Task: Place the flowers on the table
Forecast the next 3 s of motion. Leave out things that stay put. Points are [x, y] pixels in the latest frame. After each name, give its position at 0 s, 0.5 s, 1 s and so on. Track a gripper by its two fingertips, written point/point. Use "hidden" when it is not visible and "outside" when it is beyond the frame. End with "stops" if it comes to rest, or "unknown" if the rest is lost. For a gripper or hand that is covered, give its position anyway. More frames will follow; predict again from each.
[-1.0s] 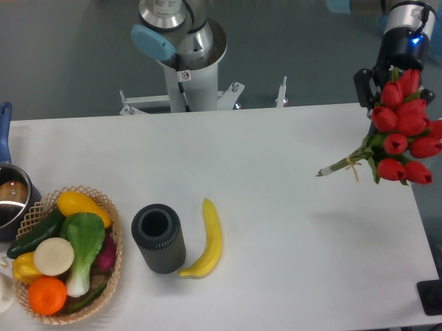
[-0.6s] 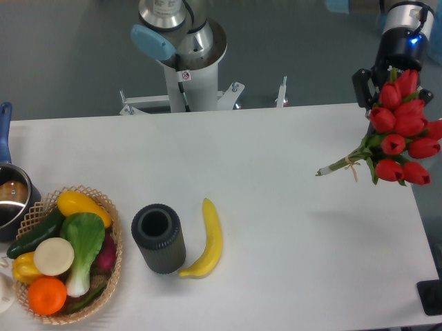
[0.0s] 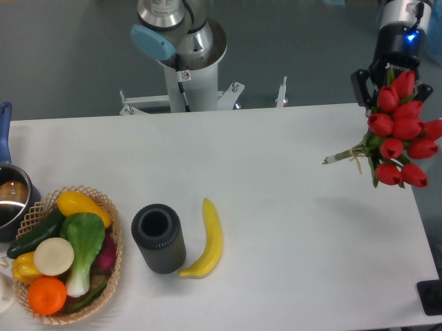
red tulip bouquet: [392, 136] [377, 145] [314, 208] [300, 221] [285, 234] [288, 238] [297, 240]
gripper: [390, 137]/[373, 133] [378, 136]/[361, 135] [317, 198]/[303, 195] [296, 220]/[283, 216] [289, 227]/[273, 223] [302, 230]/[265, 218] [323, 203]/[283, 195]

